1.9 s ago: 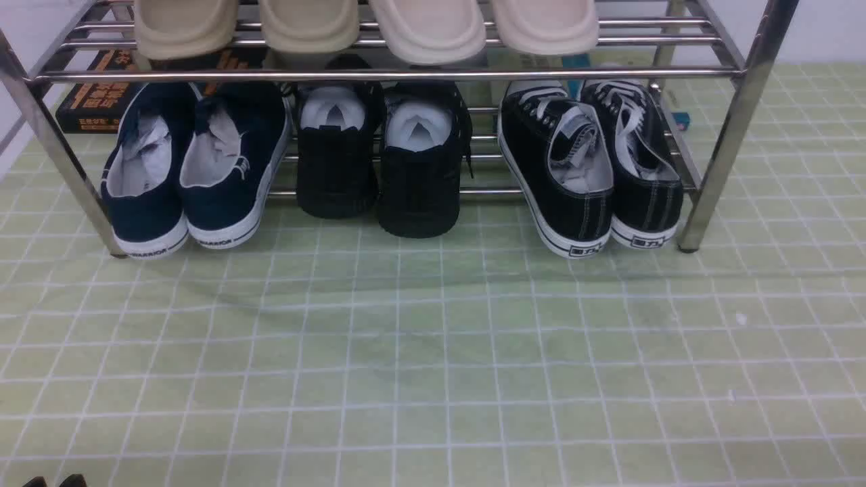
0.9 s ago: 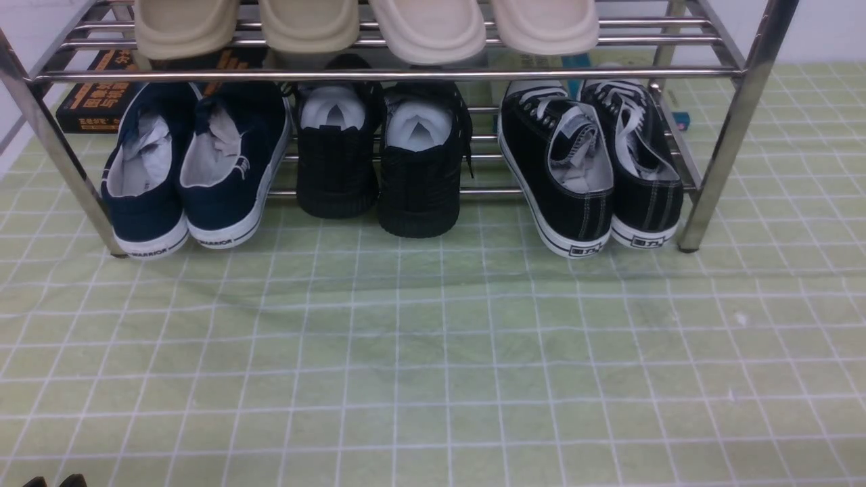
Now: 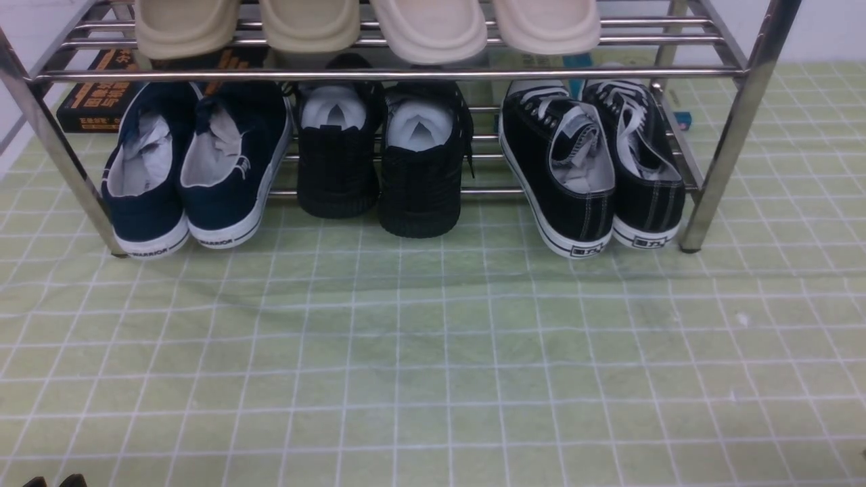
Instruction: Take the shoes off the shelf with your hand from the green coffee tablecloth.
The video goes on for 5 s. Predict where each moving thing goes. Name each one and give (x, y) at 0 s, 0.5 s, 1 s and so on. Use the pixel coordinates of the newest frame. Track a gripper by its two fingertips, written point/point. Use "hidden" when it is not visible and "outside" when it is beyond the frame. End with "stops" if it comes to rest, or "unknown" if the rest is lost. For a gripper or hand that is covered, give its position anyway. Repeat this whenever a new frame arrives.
black canvas sneaker with white laces: (556, 164) (556, 164) (556, 164) (556, 164) (558, 164) (560, 165) (567, 183) (574, 295) (549, 377) (487, 368) (451, 361)
robot's right gripper: outside outside (682, 272)/(684, 272) (553, 179)/(574, 171) (533, 199)/(560, 187) (547, 191)/(548, 190) (567, 211)/(568, 210) (544, 324)/(546, 322) (504, 409)/(508, 407) (446, 389)/(450, 387) (411, 387)/(417, 385)

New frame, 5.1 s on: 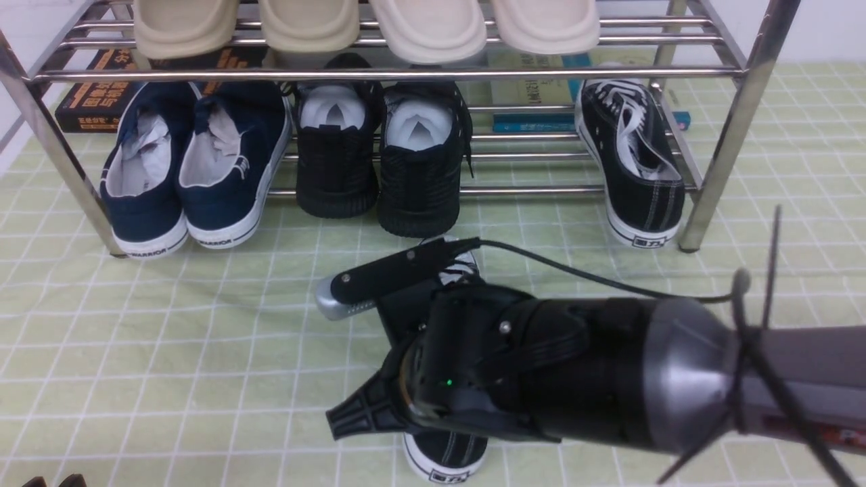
black canvas sneaker with white laces: (632, 157) (632, 157) (632, 157) (632, 157) (632, 159) (691, 238) (689, 328) (601, 305) (567, 304) (555, 313) (548, 324)
robot's right gripper: (407, 391)/(413, 389) (389, 373)/(436, 356) (611, 191)/(615, 190) (624, 162)/(647, 158) (603, 193)/(627, 186) (688, 195)/(690, 195) (624, 353)/(627, 352) (562, 336)/(565, 336) (534, 332)/(537, 331) (519, 348)/(523, 347) (488, 372)/(525, 367)

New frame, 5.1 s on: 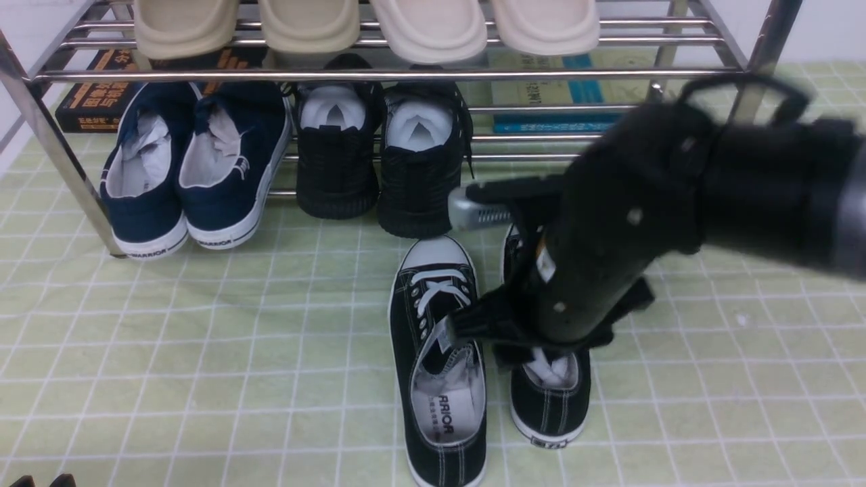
robot's right gripper: (499, 361)/(542, 352) (600, 244)/(608, 238) outside (835, 347)/(838, 343) (759, 476)/(763, 471) (770, 478)/(775, 471) outside outside outside stops

